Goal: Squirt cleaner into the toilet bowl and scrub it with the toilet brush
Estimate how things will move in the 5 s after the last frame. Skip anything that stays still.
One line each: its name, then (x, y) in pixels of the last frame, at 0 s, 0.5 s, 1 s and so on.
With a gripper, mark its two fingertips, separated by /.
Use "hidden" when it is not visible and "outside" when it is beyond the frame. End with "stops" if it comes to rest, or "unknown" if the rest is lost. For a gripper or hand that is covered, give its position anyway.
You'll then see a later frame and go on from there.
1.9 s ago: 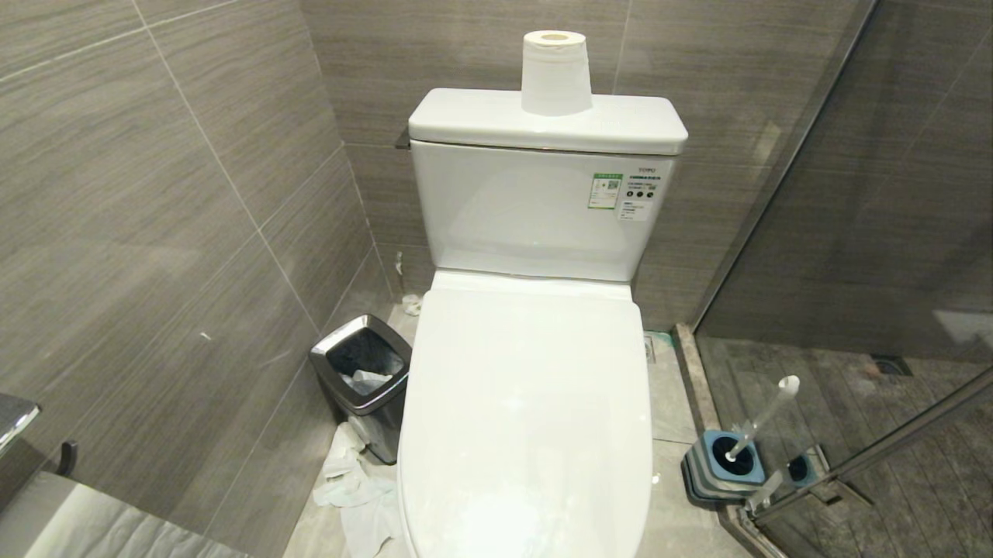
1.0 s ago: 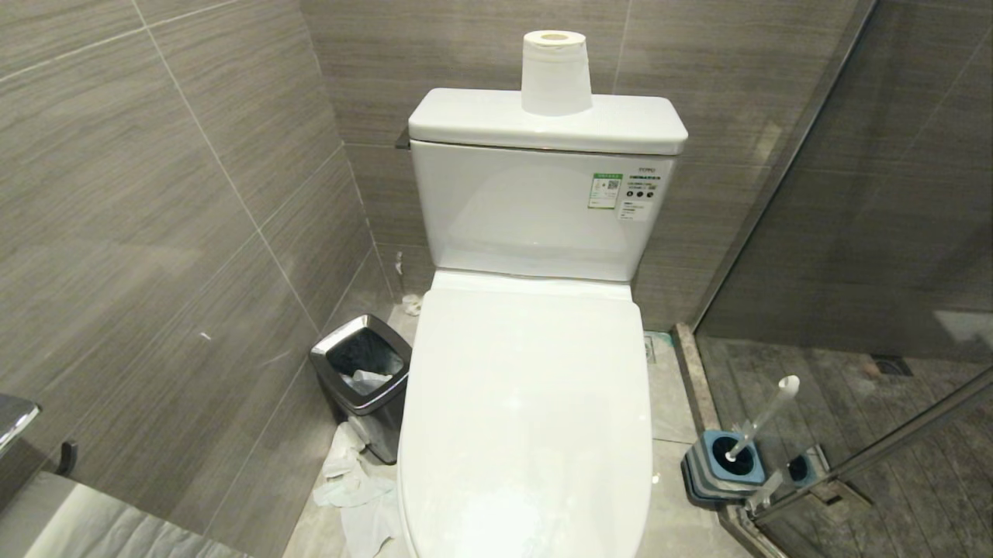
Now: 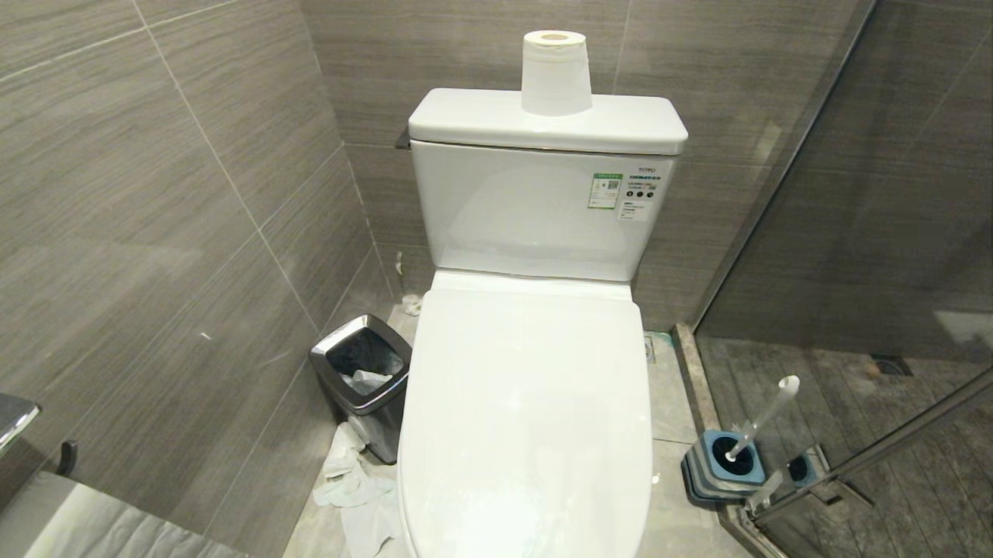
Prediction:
robot's left gripper: outside (44, 334)/(47, 335) (147, 261)/(149, 262) (241, 275)/(243, 276) (313, 288)/(314, 288) (337, 323)/(338, 322) (338, 371)/(338, 370) (342, 436)/(343, 436) (353, 439)/(354, 439) (382, 431)/(382, 431) (388, 457)/(388, 457)

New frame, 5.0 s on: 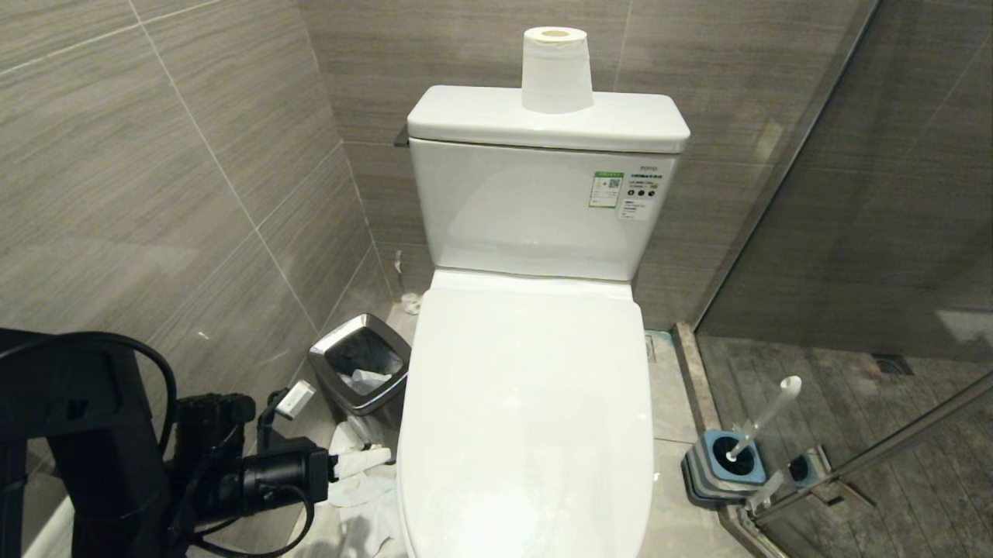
robot's left gripper: (388, 457)/(388, 457) (385, 472)/(385, 472) (381, 482)/(382, 482) (375, 508)/(375, 508) (377, 508)/(378, 508) (376, 506)/(378, 506) (371, 515)/(382, 515) (379, 511)/(393, 508) (394, 513)/(409, 513) (398, 513)/(415, 513) (401, 515)/(419, 517)

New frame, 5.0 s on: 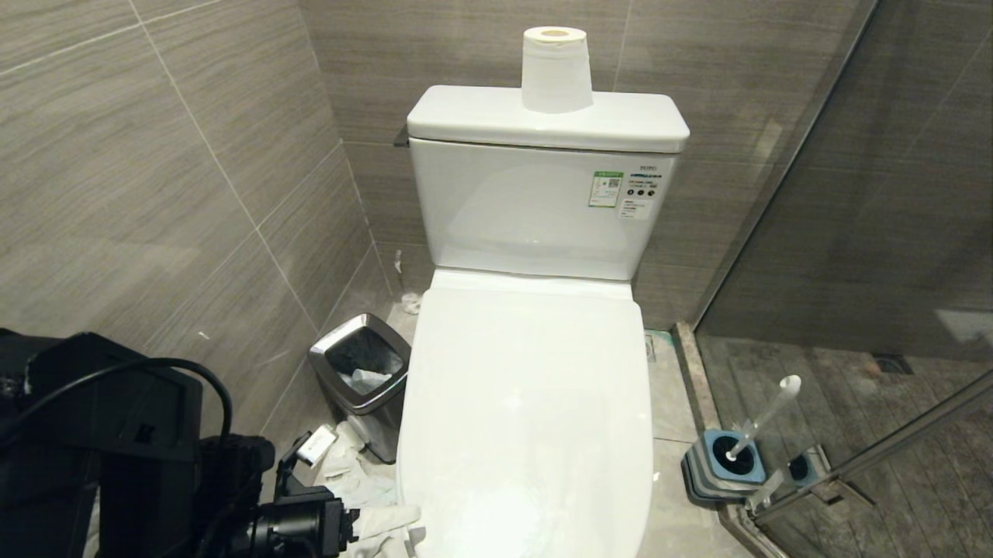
robot's left gripper: (401, 515)/(419, 517) (404, 518)/(428, 525) (403, 520)/(427, 526) (408, 525)/(424, 534) (398, 510)/(413, 517) (396, 510)/(417, 516) (403, 518)/(431, 526) (411, 537)/(440, 549) (414, 541)/(442, 555) (414, 531)/(437, 546) (411, 528)/(433, 543)

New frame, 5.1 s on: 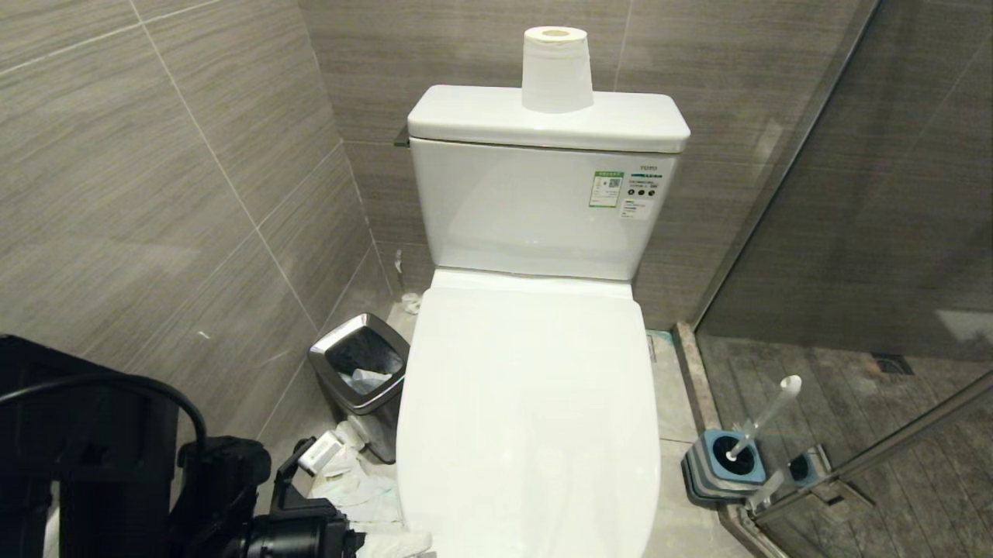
white toilet lid: (529, 432) (531, 432) (534, 431) (532, 429) (531, 429) (532, 425) (534, 412) (536, 380) (539, 344) (541, 308) (544, 266)
white toilet seat ring: hidden hidden hidden hidden hidden (532, 436) (534, 425) (536, 394) (539, 361) (541, 328) (544, 278)
robot's left gripper: (412, 526)/(433, 540) (417, 510)/(435, 513) (442, 517)/(459, 531) (450, 531)/(469, 550) (447, 530)/(465, 553) (442, 505)/(458, 525) (443, 480)/(453, 491) (448, 416)/(443, 403) (459, 379)/(449, 362) (467, 327)/(457, 298) (466, 267)/(453, 226)

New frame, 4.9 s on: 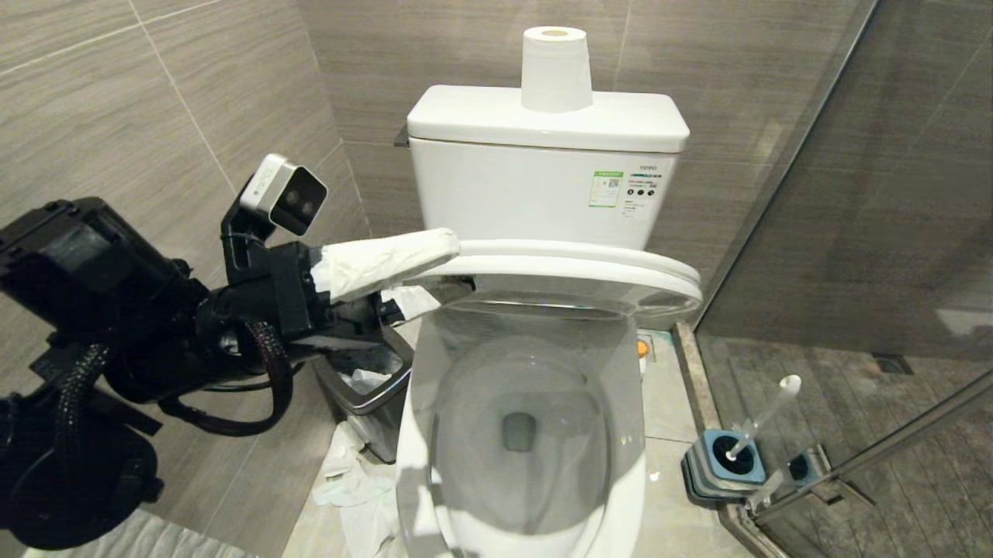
white toilet lid: (543, 273) (546, 220) (546, 175) (546, 153) stops
white toilet seat ring: (543, 285) (546, 232) (546, 184) (544, 172) (543, 166) stops
robot's left gripper: (466, 275)/(452, 234) (477, 209)/(471, 162) (460, 139)/(457, 97) (427, 130)/(429, 94) (454, 161)/(461, 134) (459, 178)/(473, 159) (464, 195)/(479, 180) (464, 193)/(478, 175) (453, 143)/(447, 80) (425, 164)/(433, 41) (182, 264)/(260, 288)

